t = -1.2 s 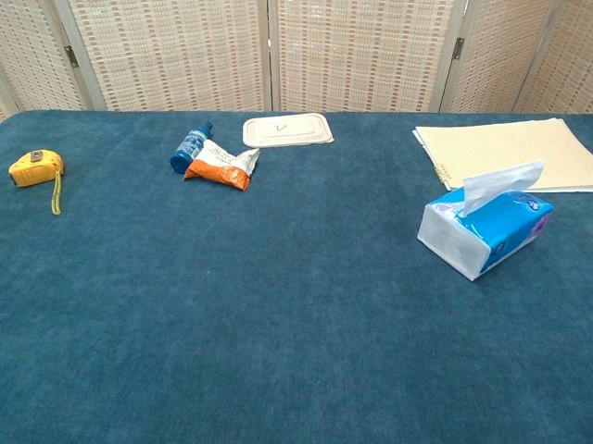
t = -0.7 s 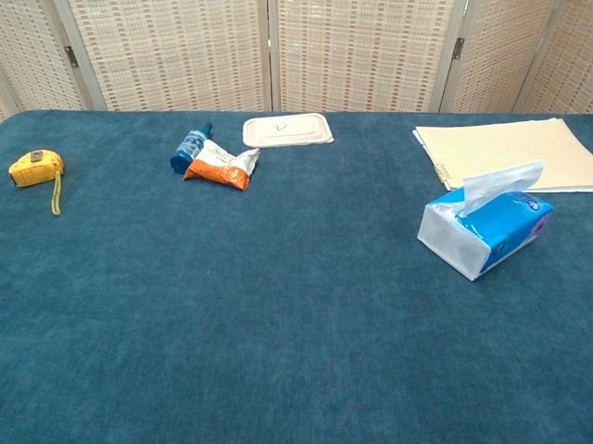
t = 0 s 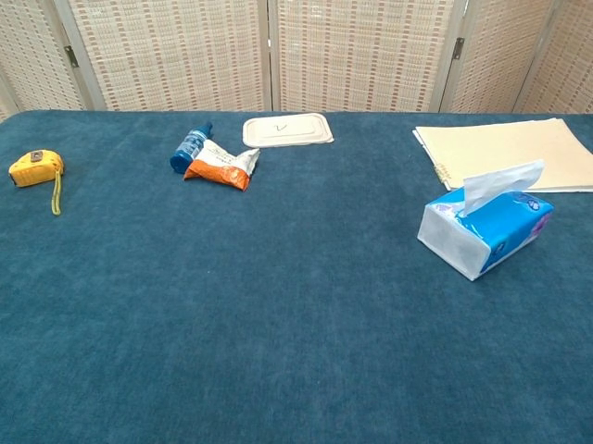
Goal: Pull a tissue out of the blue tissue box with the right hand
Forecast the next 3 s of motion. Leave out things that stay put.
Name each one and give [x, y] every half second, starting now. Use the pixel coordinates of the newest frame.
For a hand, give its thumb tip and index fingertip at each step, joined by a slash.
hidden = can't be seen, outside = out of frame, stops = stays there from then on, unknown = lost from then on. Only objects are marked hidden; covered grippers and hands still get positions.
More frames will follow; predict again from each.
white tissue: [498, 184] [498, 184] [493, 182] [490, 174] [507, 138] [542, 135] [570, 199]
right hand: outside [531, 174]/[523, 140] [505, 183]/[497, 163] [504, 158]/[497, 155] [542, 87]/[535, 85] [586, 0]/[578, 0] outside

